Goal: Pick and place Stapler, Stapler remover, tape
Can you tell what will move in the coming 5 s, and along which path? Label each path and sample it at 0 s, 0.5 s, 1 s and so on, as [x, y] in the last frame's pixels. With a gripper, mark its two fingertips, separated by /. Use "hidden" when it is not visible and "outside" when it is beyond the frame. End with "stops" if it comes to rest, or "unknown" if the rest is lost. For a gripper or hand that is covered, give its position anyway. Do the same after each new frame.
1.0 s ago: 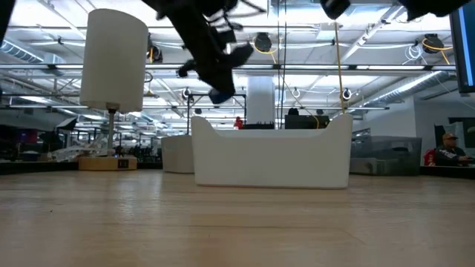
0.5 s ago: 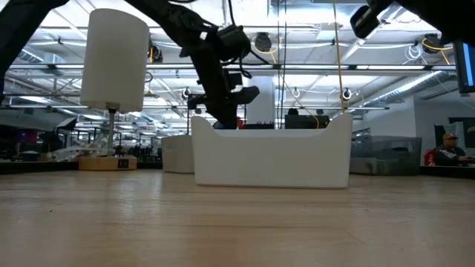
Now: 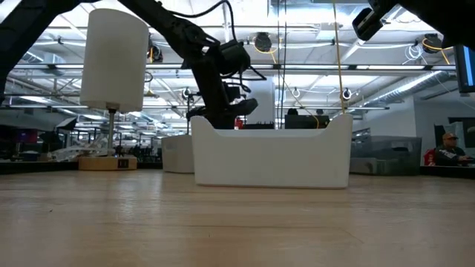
robot's left gripper: [231, 138]/[233, 138] [227, 138]/[231, 138] [233, 137]/[237, 136] [227, 143]/[231, 143] [227, 154]/[233, 154] [222, 124]/[237, 120] [204, 35]/[212, 22] [157, 7]/outside [120, 19]/outside [120, 49]/[109, 22] [121, 67]/[110, 43]
robot's right gripper: outside outside outside outside outside outside outside outside outside/[396, 11] [388, 14]/[377, 28] [407, 10]/[393, 24]

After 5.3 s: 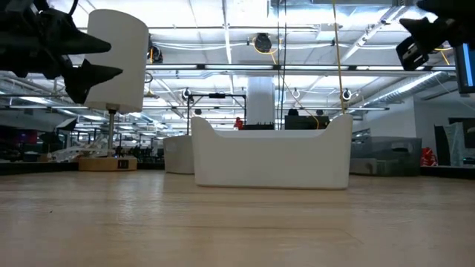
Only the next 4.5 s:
robot's left gripper: [121, 70]/[112, 47] [123, 78]/[117, 58] [126, 83]/[124, 68] [126, 82]/[120, 67] stops
robot's right gripper: [416, 12]/[402, 26] [383, 69]/[374, 80] [376, 78]/[368, 87] stops

